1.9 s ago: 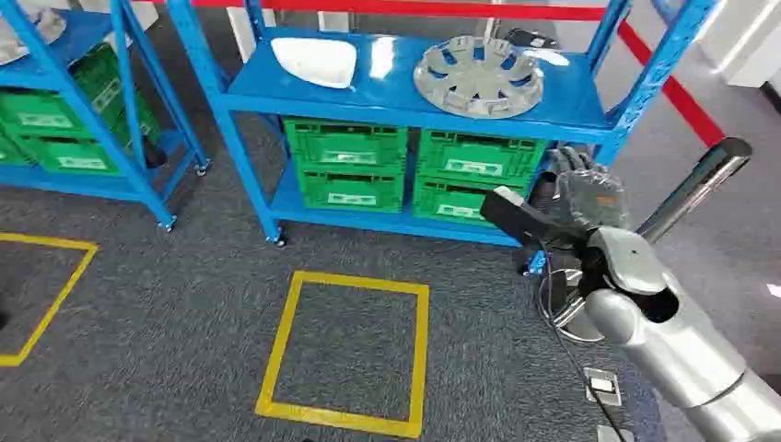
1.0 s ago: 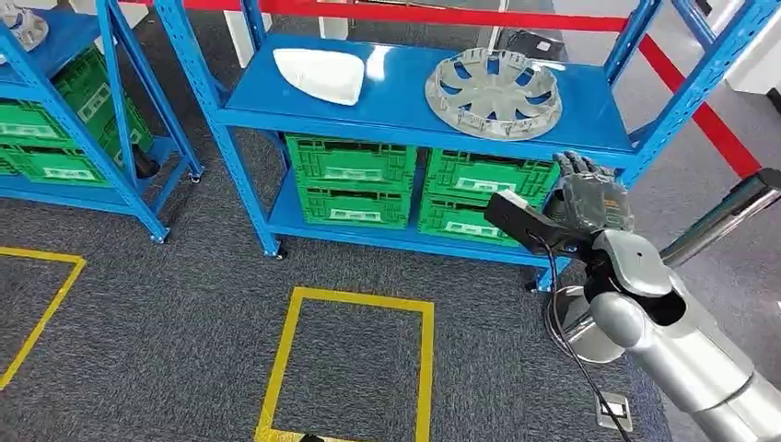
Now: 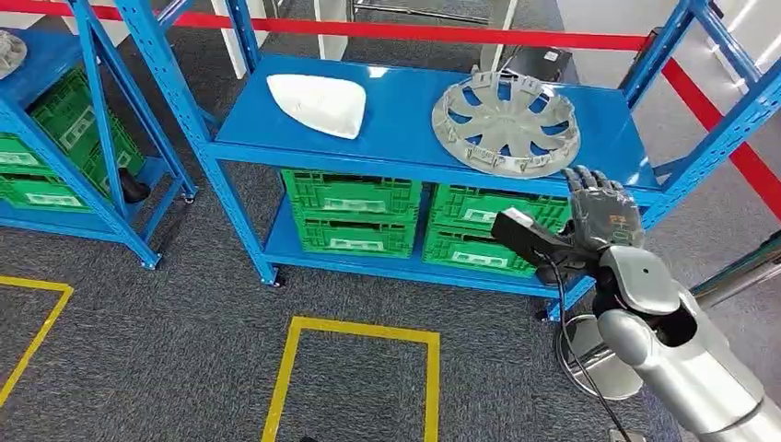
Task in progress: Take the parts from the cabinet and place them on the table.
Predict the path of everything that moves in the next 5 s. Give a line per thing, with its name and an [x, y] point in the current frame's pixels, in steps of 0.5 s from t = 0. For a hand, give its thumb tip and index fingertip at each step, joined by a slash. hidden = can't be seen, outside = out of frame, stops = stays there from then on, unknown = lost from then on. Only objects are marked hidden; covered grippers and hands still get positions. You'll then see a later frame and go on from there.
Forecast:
silver plastic hubcap: [505, 123] [496, 146] [502, 168] [497, 190] [497, 209] [499, 215] [494, 214] stops
right robot hand: [560, 222]/[567, 171] [564, 221]/[574, 167] [574, 220]/[585, 162] [575, 219]/[585, 159] [576, 221]/[585, 162] [562, 236]/[571, 178] [535, 258]/[543, 203] [508, 277]/[513, 227] [491, 290]/[493, 241] [486, 291]/[486, 244] [487, 287]/[485, 246]

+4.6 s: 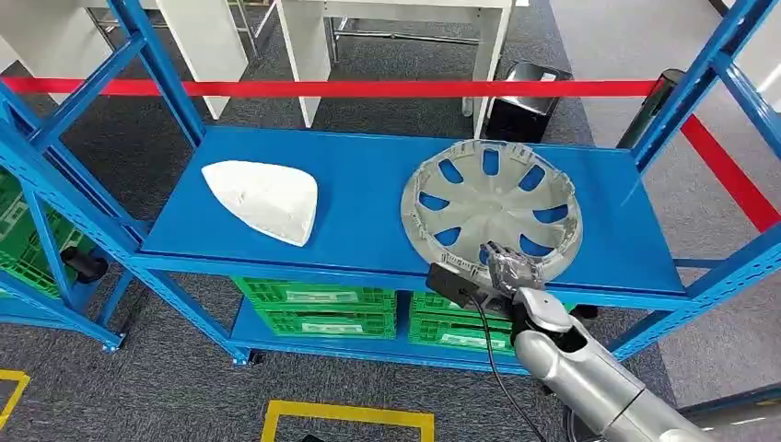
silver plastic hubcap: [492, 214] [492, 215] [492, 216] [490, 219] [489, 222] [506, 226] [538, 231] [561, 232] [563, 209] [555, 170] [547, 131]
right robot hand: [486, 291]/[486, 244] [487, 287]/[485, 246] [488, 283]/[485, 249] [489, 281]/[484, 253] [491, 279]/[483, 258] [498, 278]/[489, 263] [515, 278]/[507, 263] [532, 278]/[524, 263] [532, 256]/[531, 243] [522, 219]/[534, 209] [511, 182]/[537, 176]

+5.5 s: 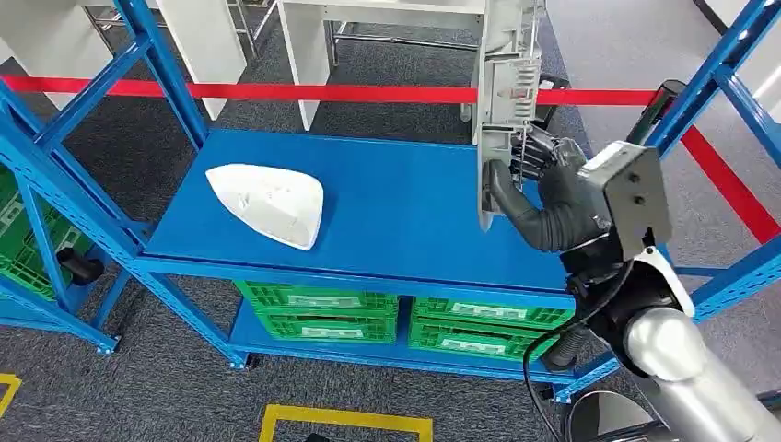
silver plastic hubcap: [510, 95] [486, 92] [447, 135] [429, 156] [426, 159] [424, 161] [421, 165] [413, 159] [413, 158] [416, 162] [417, 167]
right robot hand: [493, 166]/[519, 153] [481, 253]/[520, 222] [465, 353]/[509, 316] [456, 396]/[502, 357] [452, 399]/[499, 360] [450, 400]/[496, 361] [446, 404]/[493, 364] [439, 400]/[486, 360] [435, 400]/[483, 360] [434, 405]/[482, 364] [434, 410]/[482, 369]

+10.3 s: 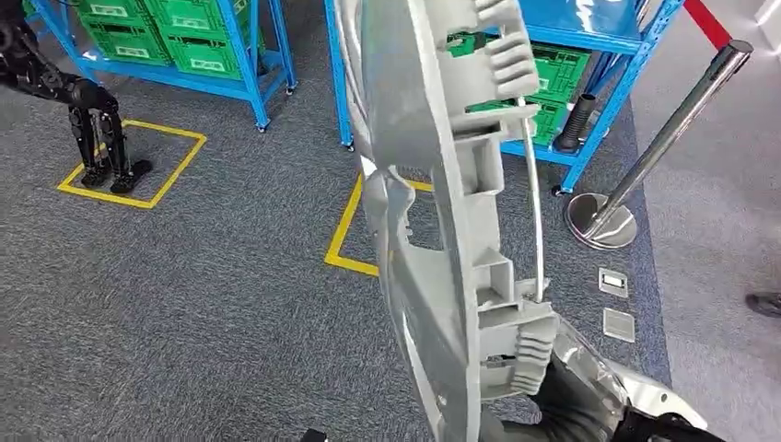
silver plastic hubcap: [433, 175] [440, 178] [448, 182] [452, 184] [456, 185] [450, 179] [459, 184] [465, 186] [467, 185] stops
right robot hand: [458, 421]/[504, 381] [459, 426]/[505, 385] [460, 430]/[506, 390] [464, 433]/[510, 393] [469, 437]/[515, 396] [461, 432]/[508, 392] [471, 437]/[517, 397] [471, 436]/[517, 396] [474, 436]/[520, 396] stops

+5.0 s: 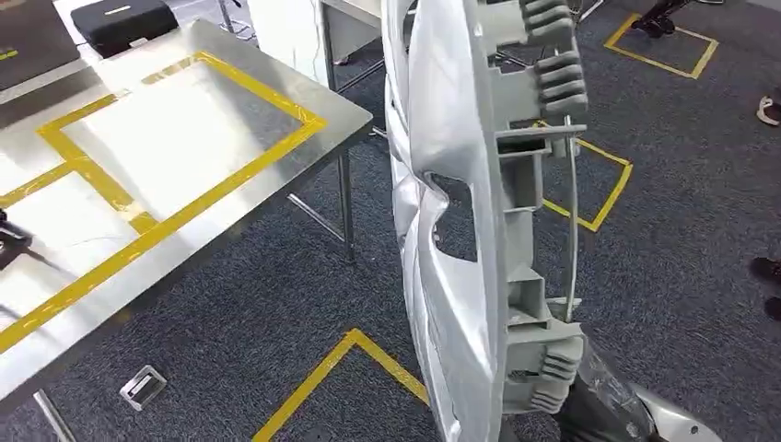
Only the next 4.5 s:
silver plastic hubcap: [472, 184] [461, 180] [457, 181] [459, 180] [460, 178] [460, 175] [462, 175] [464, 175] [466, 176] [459, 168]
right robot hand: [480, 436]/[526, 396] [467, 430]/[513, 389] [465, 428]/[511, 388] [467, 427]/[513, 386] [467, 424]/[513, 383] [466, 421]/[513, 380] [468, 420]/[514, 380] [471, 421]/[517, 380] [473, 421]/[519, 381] [464, 408]/[510, 368]

